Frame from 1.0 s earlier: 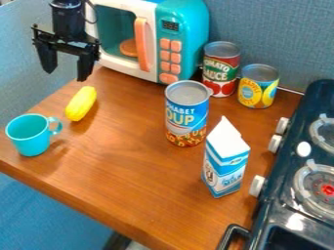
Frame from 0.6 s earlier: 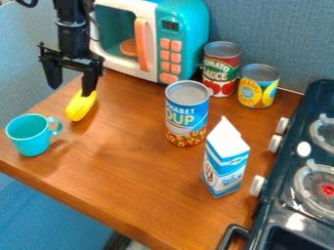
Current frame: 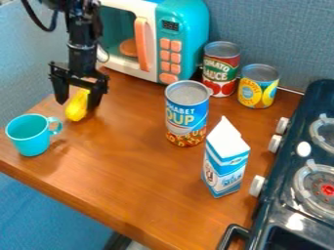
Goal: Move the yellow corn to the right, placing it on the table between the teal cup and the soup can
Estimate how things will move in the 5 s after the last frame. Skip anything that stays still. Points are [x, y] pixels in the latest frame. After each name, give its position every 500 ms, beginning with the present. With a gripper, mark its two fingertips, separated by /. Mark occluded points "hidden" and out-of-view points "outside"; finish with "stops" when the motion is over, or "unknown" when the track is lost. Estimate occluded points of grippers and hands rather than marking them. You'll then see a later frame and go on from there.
yellow corn: [81, 103] [80, 104] [105, 106] [144, 104] [144, 106] [127, 106] [120, 105] stops
blue alphabet soup can: [187, 113] [187, 113] [191, 114] [201, 117] stops
black robot gripper: [62, 103]/[91, 111] [68, 106]/[92, 114] [94, 109]/[116, 116] [133, 107]/[155, 115] [134, 109]/[156, 116] [116, 108]/[137, 116] [109, 107]/[130, 115] [111, 110]/[134, 117] [105, 112]/[131, 117] [98, 84]/[127, 91] [104, 58]/[134, 68]

